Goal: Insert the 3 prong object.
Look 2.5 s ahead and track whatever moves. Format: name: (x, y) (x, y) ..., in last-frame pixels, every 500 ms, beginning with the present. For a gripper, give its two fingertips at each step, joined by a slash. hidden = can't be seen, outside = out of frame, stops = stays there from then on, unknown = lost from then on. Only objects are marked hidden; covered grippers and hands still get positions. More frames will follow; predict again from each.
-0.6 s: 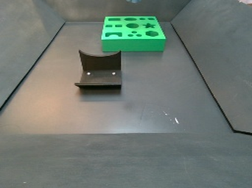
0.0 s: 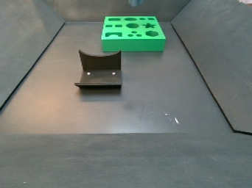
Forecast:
blue three-prong peg: (135, 2) (136, 4) (134, 7) (133, 11) (133, 15) (136, 19)
robot gripper: outside outside outside outside (124, 1)/(140, 2) (129, 6)/(145, 7)

